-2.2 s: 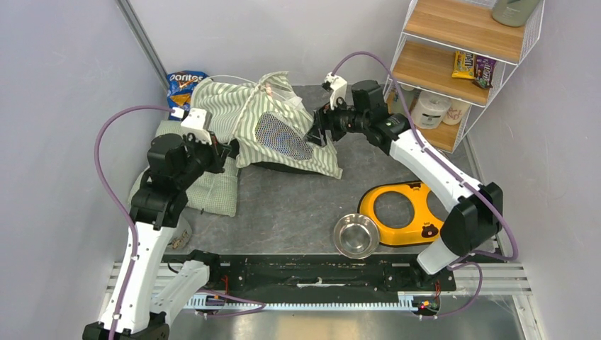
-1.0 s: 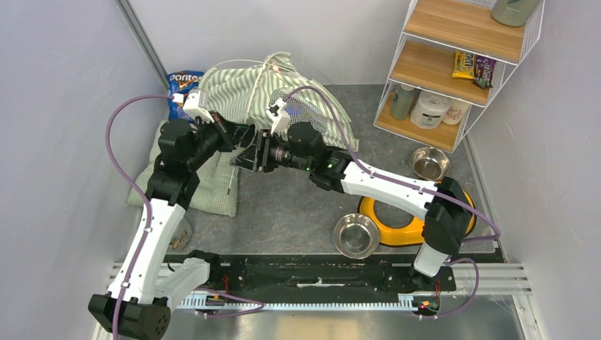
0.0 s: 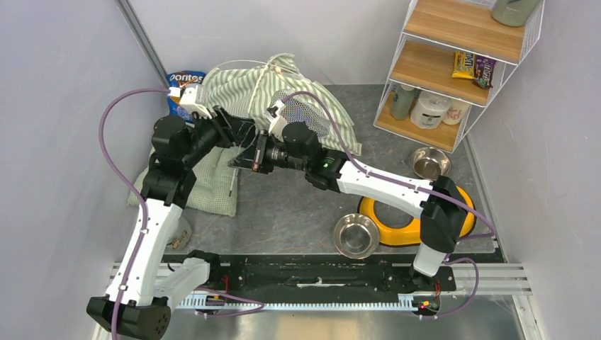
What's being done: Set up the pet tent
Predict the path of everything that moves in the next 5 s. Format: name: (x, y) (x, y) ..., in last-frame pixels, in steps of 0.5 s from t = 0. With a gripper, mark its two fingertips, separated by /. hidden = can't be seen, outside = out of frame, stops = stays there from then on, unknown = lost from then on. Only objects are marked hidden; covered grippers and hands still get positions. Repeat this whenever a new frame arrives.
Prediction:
green striped pet tent: (275, 109) (281, 102) (283, 99) (283, 96) (285, 93) (285, 92) (284, 92) (283, 93) (276, 98) (275, 102) (282, 104)
robot's left gripper: (241, 119)/(252, 119) (219, 112)/(236, 109) (239, 148)/(247, 146) (258, 140)/(269, 144) (261, 131)/(274, 134) (267, 128)/(277, 131) (270, 125)/(273, 125) (271, 129)/(271, 129) (259, 139)/(259, 139) (254, 156)/(254, 156) (253, 160)/(253, 160)
robot's right gripper: (231, 163)/(231, 163) (233, 149)/(233, 149) (231, 140)/(231, 140) (236, 136)/(236, 136) (239, 129)/(239, 129) (239, 129)/(239, 129) (238, 130)/(238, 130) (238, 131)/(238, 131) (247, 136)/(247, 136) (246, 123)/(246, 123) (239, 127)/(239, 127)

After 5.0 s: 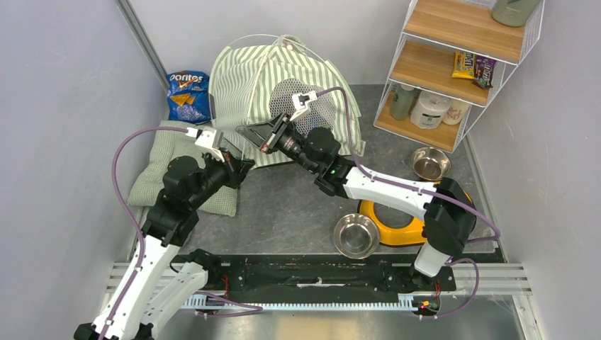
green striped pet tent: (282, 104) (279, 108) (275, 111) (274, 113) (274, 113) (277, 111) (282, 110) stops
robot's left gripper: (253, 160)/(253, 160) (247, 164)/(247, 164) (244, 166)/(244, 166) (241, 166)/(241, 166) (241, 169)/(241, 169) (245, 177)/(245, 177) (244, 177)/(244, 177) (243, 174)/(243, 174) stops
robot's right gripper: (239, 127)/(239, 127) (231, 136)/(231, 136) (231, 154)/(235, 153) (226, 157)/(229, 155) (226, 156)/(226, 156) (230, 141)/(230, 141) (234, 138)/(234, 138) stops

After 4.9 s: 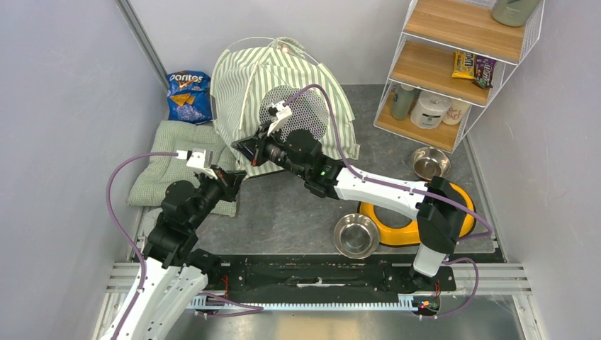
green striped pet tent: (283, 109) (283, 108) (281, 110) (282, 108) (280, 109) (279, 110) (277, 115) (274, 123) (272, 131) (269, 138) (267, 140)
robot's left gripper: (244, 170)/(244, 170) (244, 171)/(244, 171) (246, 170)/(246, 170) (245, 170)/(245, 170) (244, 170)/(244, 170) (244, 170)/(244, 170) (243, 174)/(243, 174) (235, 161)/(236, 162) (228, 161)/(235, 162) (238, 155)/(247, 157) (252, 143)/(260, 144)
robot's right gripper: (235, 142)/(235, 142) (236, 140)/(236, 140) (231, 146)/(231, 146) (234, 144)/(234, 144) (232, 145)/(232, 145) (230, 148)/(230, 148) (230, 154)/(230, 154) (238, 175)/(238, 175) (238, 182)/(245, 177) (264, 190)/(282, 176) (291, 159)/(312, 149)

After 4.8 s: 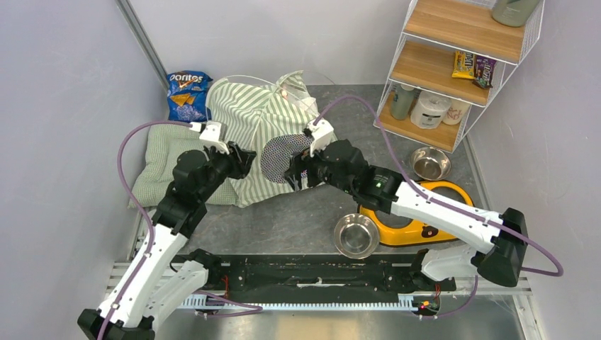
green striped pet tent: (266, 141) (268, 140) (265, 139) (260, 138) (261, 136) (268, 128) (278, 119) (270, 118) (269, 124) (270, 126) (272, 128)
robot's left gripper: (245, 150)/(254, 151) (257, 136)/(257, 136) (249, 127)/(249, 127) (250, 124)/(250, 124) (249, 125)/(249, 125) (253, 112)/(253, 112) (257, 102)/(257, 102) (249, 102)/(249, 102) (245, 115)/(245, 115) (246, 122)/(246, 122) (246, 121)/(246, 121)
robot's right gripper: (283, 173)/(304, 160) (294, 152)/(317, 143) (300, 120)/(325, 110) (308, 120)/(329, 112) (306, 123)/(306, 123) (307, 108)/(307, 108) (306, 98)/(306, 98) (300, 87)/(317, 81) (324, 71)/(336, 68) (316, 78)/(327, 72) (310, 80)/(320, 71)

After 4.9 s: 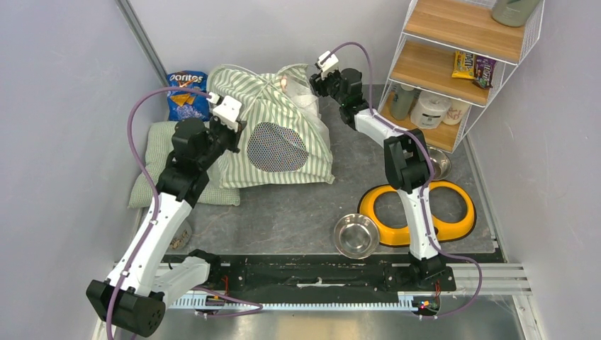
green striped pet tent: (271, 128) (272, 127) (273, 125) (274, 125) (276, 125) (278, 125) (273, 135) (275, 134) (282, 127) (289, 118) (297, 110)
robot's left gripper: (245, 121)/(245, 121) (248, 124)/(248, 124) (251, 122)/(251, 122) (251, 120)/(251, 120) (246, 117)/(246, 117) (225, 113)/(225, 113) (223, 98)/(223, 98) (230, 89)/(230, 89) (229, 84)/(238, 88) (217, 98)/(233, 104) (217, 98)/(232, 101)
robot's right gripper: (310, 80)/(320, 71) (311, 67)/(321, 60) (315, 62)/(315, 62) (319, 51)/(319, 51) (328, 61)/(328, 61) (331, 66)/(331, 66) (351, 108)/(351, 108) (353, 120)/(353, 120) (349, 129)/(349, 129) (343, 137)/(343, 137) (332, 136)/(332, 136)

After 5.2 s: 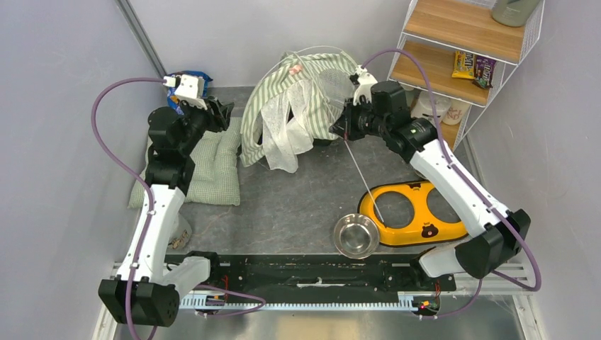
green striped pet tent: (300, 107) (296, 101) (302, 97) (297, 91) (291, 82) (285, 72) (277, 89) (278, 108) (278, 112) stops
robot's left gripper: (216, 98)/(232, 102) (214, 107)/(230, 110) (219, 118)/(234, 119) (212, 121)/(227, 121) (199, 121)/(215, 119) (196, 129)/(211, 125) (185, 134)/(200, 129) (186, 134)/(201, 129) (183, 137)/(206, 131) (193, 143)/(214, 138) (200, 156)/(219, 152)
robot's right gripper: (331, 129)/(331, 129) (322, 112)/(322, 112) (322, 112)/(322, 112) (303, 102)/(303, 102) (278, 102)/(278, 102) (281, 79)/(281, 79) (253, 115)/(253, 115) (252, 151)/(264, 152) (276, 170)/(292, 167) (276, 225)/(289, 216) (267, 251)/(271, 248)

